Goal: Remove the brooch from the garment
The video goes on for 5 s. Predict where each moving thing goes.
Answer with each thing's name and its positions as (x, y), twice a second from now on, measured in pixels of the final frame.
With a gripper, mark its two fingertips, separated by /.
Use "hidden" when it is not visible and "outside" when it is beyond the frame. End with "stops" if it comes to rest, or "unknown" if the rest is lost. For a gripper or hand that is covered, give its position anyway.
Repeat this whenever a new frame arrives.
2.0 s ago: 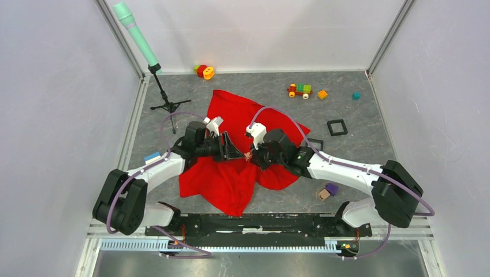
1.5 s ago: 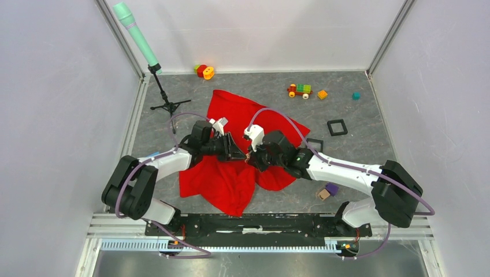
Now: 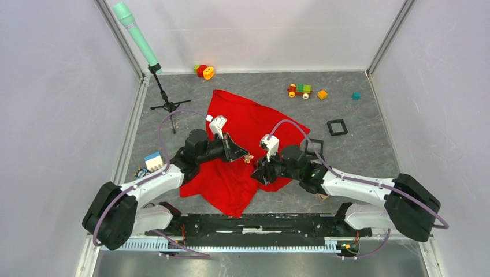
gold brooch: (248, 158) (250, 158) (250, 159) (250, 160) (249, 162) (249, 162) (250, 163) (250, 163) (246, 161) (241, 161) (235, 163)
robot's left gripper: (248, 152)/(248, 152) (249, 152)/(249, 152) (252, 152)/(252, 152) (252, 153)/(252, 153) (252, 155)/(252, 155) (252, 154)/(252, 154) (254, 155)/(254, 155) (254, 155)/(254, 155) (247, 153)/(247, 153) (242, 153)/(242, 153) (235, 157)/(235, 157)
robot's right gripper: (251, 175)/(256, 169) (261, 163)/(269, 156) (253, 162)/(256, 158) (253, 159)/(256, 156) (252, 162)/(253, 160) (252, 162)/(252, 162) (252, 164)/(252, 164) (252, 165)/(252, 164) (253, 170)/(257, 162) (247, 170)/(247, 170) (257, 157)/(263, 153)

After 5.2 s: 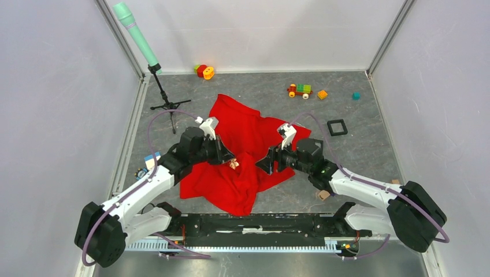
gold brooch: (234, 164) (243, 160) stops
robot's left gripper: (234, 156)/(234, 156) (244, 151)/(244, 151) stops
robot's right gripper: (256, 163)/(266, 156) (251, 168)/(255, 160) (248, 164)/(249, 159) (248, 162)/(248, 159) (247, 163)/(247, 160) (246, 162)/(246, 158) (246, 162)/(246, 157) (245, 163)/(245, 159) stops

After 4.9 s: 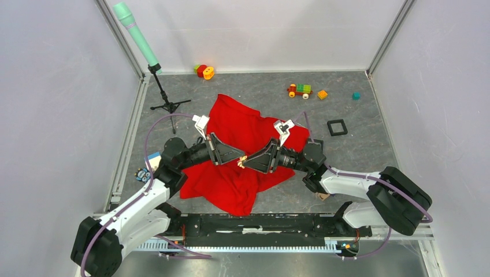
gold brooch: (242, 161) (243, 163) (243, 163) (246, 167) stops
robot's left gripper: (245, 153)/(245, 153) (246, 154)/(246, 154) (247, 154)/(247, 154) (244, 160)/(245, 161) (246, 165)/(247, 166) stops
robot's right gripper: (243, 162)/(244, 160) (243, 163)/(243, 161) (242, 163)/(242, 163) (246, 167)/(246, 167) (247, 171)/(247, 171) (246, 172)/(246, 172) (248, 173)/(250, 165) (252, 168)/(254, 162) (250, 171)/(251, 167) stops

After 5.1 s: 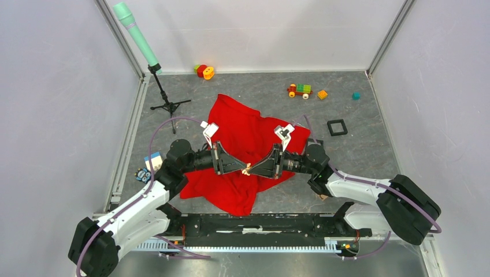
gold brooch: (247, 169) (246, 168) (247, 168) (247, 169) (249, 169) (231, 152) (227, 147) (233, 151) (247, 154) (252, 158) (253, 159)
red garment: (240, 154) (240, 154) (240, 154) (240, 154) (239, 154) (232, 147) (229, 145) stops
black square display case: (314, 146) (314, 146) (314, 146) (314, 147) (316, 165) (316, 165) (316, 165) (309, 165) (281, 170) (284, 176) (282, 179)
robot's left gripper: (247, 165)/(247, 165) (246, 164)/(246, 164) (245, 165)/(245, 165) (246, 167)/(246, 167) (245, 165)/(245, 165) (218, 147)/(218, 147) (226, 145)/(226, 145) (229, 150)/(229, 150) (248, 147)/(248, 147) (250, 155)/(252, 155) (250, 153)/(256, 154)
robot's right gripper: (249, 170)/(249, 170) (248, 167)/(248, 167) (250, 166)/(250, 166) (259, 157)/(269, 152) (306, 147)/(327, 148) (306, 147)/(326, 148) (306, 149)/(323, 150) (287, 145)/(300, 142) (279, 178)/(289, 170) (281, 183)/(292, 176) (277, 186)/(289, 178)

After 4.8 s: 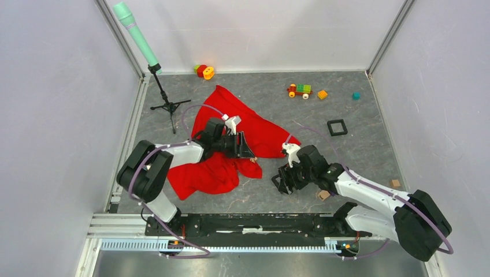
gold brooch: (253, 159) (253, 159) (253, 158) (255, 158) (257, 149) (257, 142) stops
black square display case: (283, 181) (281, 175) (281, 174) (281, 172) (281, 173) (281, 174) (281, 174) (281, 174) (272, 173) (270, 173) (275, 172)
robot's left gripper: (248, 156)/(255, 156) (250, 151)/(257, 153) (245, 156)/(251, 157) (251, 159)/(252, 159) (253, 154)/(253, 154) (249, 145)/(257, 145) (249, 150)/(264, 154) (230, 166)/(248, 166) (238, 173)/(256, 174) (252, 166)/(271, 176) (257, 167)/(274, 179)
robot's right gripper: (279, 189)/(290, 181) (277, 180)/(290, 173) (278, 176)/(292, 170) (278, 173)/(292, 167) (280, 174)/(294, 168) (275, 180)/(291, 173) (271, 182)/(285, 175) (281, 175)/(296, 171) (264, 191)/(273, 187) (281, 167)/(295, 165) (290, 165)/(305, 164)

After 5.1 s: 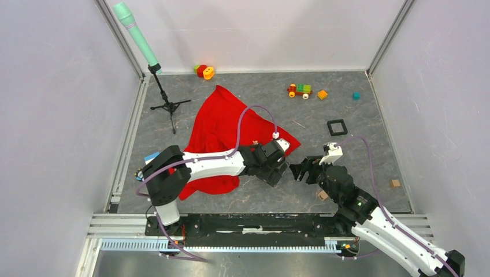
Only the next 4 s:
black square display case: (276, 172) (273, 171) (270, 170) (264, 167) (265, 166) stops
robot's left gripper: (258, 167)/(275, 180) (257, 168)/(273, 179) (260, 170)/(272, 179) (257, 168)/(269, 172) stops
robot's right gripper: (290, 165)/(305, 164) (290, 165)/(306, 164) (291, 165)/(306, 164) (282, 169)/(295, 166) (274, 170)/(281, 168) (273, 168)/(279, 166) stops

